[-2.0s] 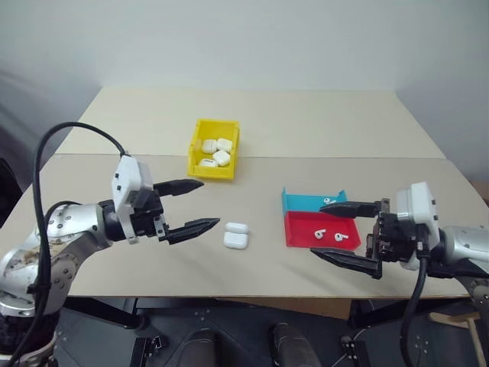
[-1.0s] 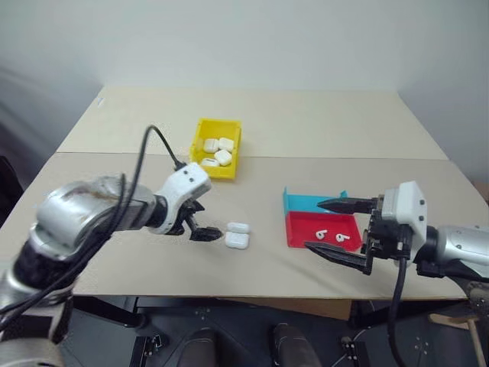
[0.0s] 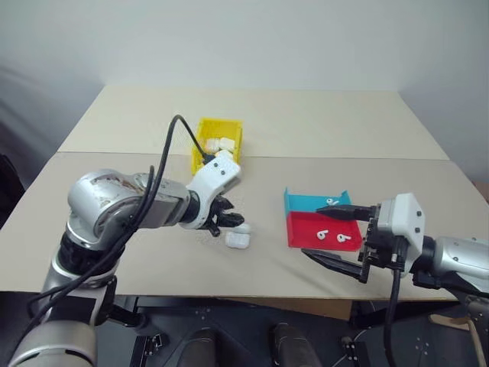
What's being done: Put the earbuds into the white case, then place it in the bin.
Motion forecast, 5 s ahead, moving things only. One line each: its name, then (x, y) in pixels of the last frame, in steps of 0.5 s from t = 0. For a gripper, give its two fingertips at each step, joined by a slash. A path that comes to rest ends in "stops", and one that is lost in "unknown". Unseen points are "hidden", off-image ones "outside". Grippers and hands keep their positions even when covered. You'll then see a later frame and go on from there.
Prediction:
white earbud charging case: (237, 236) hidden hidden (217, 219) (219, 219) (222, 219) (222, 218) (220, 218) (218, 217) (240, 174) (253, 186)
left gripper: (234, 206)/(244, 220) (259, 229)/(267, 245) (237, 228)/(241, 242) (212, 216)/(219, 234) (216, 213)/(219, 234) (219, 209)/(219, 234) (220, 208)/(222, 234) (218, 208)/(221, 233) (216, 208)/(219, 232) (238, 168)/(254, 193) (251, 177)/(266, 210)
right gripper: (316, 210)/(301, 249) (316, 208)/(300, 246) (315, 210)/(299, 248) (314, 211)/(298, 250) (312, 214)/(296, 253) (310, 216)/(295, 256) (310, 215)/(294, 255) (310, 215)/(294, 255) (310, 214)/(293, 254) (316, 200)/(300, 238) (318, 207)/(309, 235)

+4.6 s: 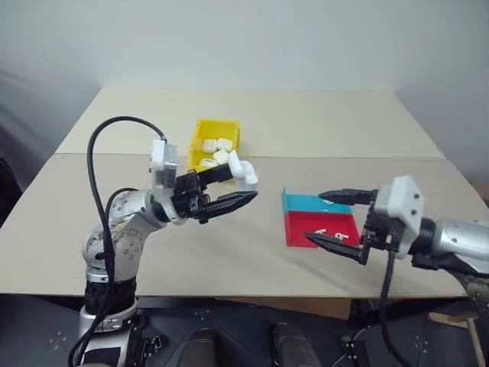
white earbud charging case: (243, 172) (255, 189) (266, 203) (267, 205) (266, 204) (264, 202) (261, 201) (259, 203) (259, 205) (258, 206) (259, 196)
white earbud: (321, 233) (321, 233) (321, 233) (321, 233) (320, 233) hidden hidden (325, 212) stops
white earbud: (342, 237) hidden hidden hidden hidden hidden hidden (342, 237) (342, 237) (342, 237) (333, 199)
left gripper: (241, 167)/(258, 193) (254, 180)/(268, 214) (264, 191)/(277, 232) (266, 193)/(280, 233) (265, 192)/(279, 232) (263, 190)/(277, 230) (260, 189)/(274, 228) (258, 191)/(272, 230) (258, 195)/(273, 233) (258, 196)/(272, 234) (258, 186)/(273, 224)
right gripper: (318, 195)/(303, 234) (318, 209)/(311, 236) (320, 222)/(318, 237) (323, 226)/(322, 240) (322, 229)/(321, 240) (321, 231)/(320, 237) (327, 226)/(326, 235) (340, 221)/(339, 236) (342, 226)/(342, 242) (339, 230)/(340, 243) (330, 196)/(328, 204)

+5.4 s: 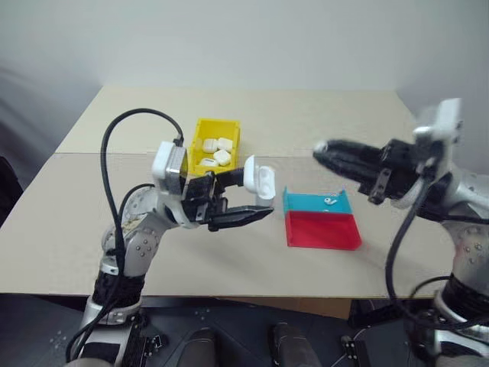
white earbud charging case: (260, 181) (274, 172) (275, 176) (274, 177) (263, 171) (256, 174) (253, 177) stops
white earbud: (321, 148) (283, 146) (282, 156) (280, 167) (269, 161) (261, 163) (258, 167) stops
white earbud: (330, 201) hidden hidden hidden (330, 201) (334, 202) (330, 200) (326, 199) (325, 199) (324, 199) (320, 188)
left gripper: (258, 174)/(274, 209) (273, 165)/(287, 200) (274, 168)/(287, 203) (272, 168)/(286, 204) (262, 162)/(277, 196) (254, 166)/(270, 199) (251, 170)/(267, 203) stops
right gripper: (318, 145)/(313, 154) (281, 142)/(274, 153) (280, 151)/(273, 163) (291, 138)/(270, 177) (335, 139)/(318, 176) (333, 188)/(331, 198) (331, 193)/(330, 205) (328, 193)/(327, 204) (325, 194)/(326, 204) (324, 195)/(324, 204) (318, 185)/(318, 192)

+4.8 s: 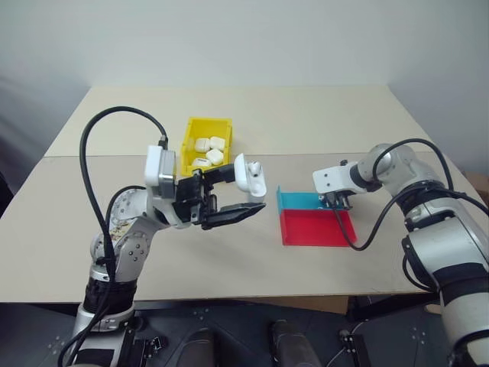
white earbud charging case: (251, 178) (250, 177) (260, 162) (271, 147) (270, 146) (269, 147) (279, 164) (283, 172) (281, 170) (241, 131) (211, 123)
white earbud: (254, 168) (254, 167) (264, 152) (274, 138) (273, 136) (273, 138) (283, 155) hidden hidden hidden hidden
white earbud: (324, 199) (313, 172) (299, 152) (285, 131) (276, 137) (274, 149) (284, 169) (288, 177) hidden hidden hidden
left gripper: (249, 171)/(266, 204) (248, 170)/(265, 203) (258, 156)/(275, 187) (268, 143)/(285, 171) (269, 142)/(285, 170) (267, 143)/(282, 172) (277, 158)/(290, 188) (282, 166)/(294, 195) (280, 162)/(291, 191) (234, 128)/(254, 143) (201, 125)/(223, 129)
right gripper: (323, 196)/(323, 203) (311, 168)/(309, 177) (300, 148)/(296, 154) (289, 128)/(282, 131) (280, 134)/(273, 138) (283, 152)/(274, 165) (288, 127)/(284, 134) (271, 145)/(269, 150) (281, 151)/(279, 155) (287, 146)/(285, 150) (279, 143)/(277, 146)

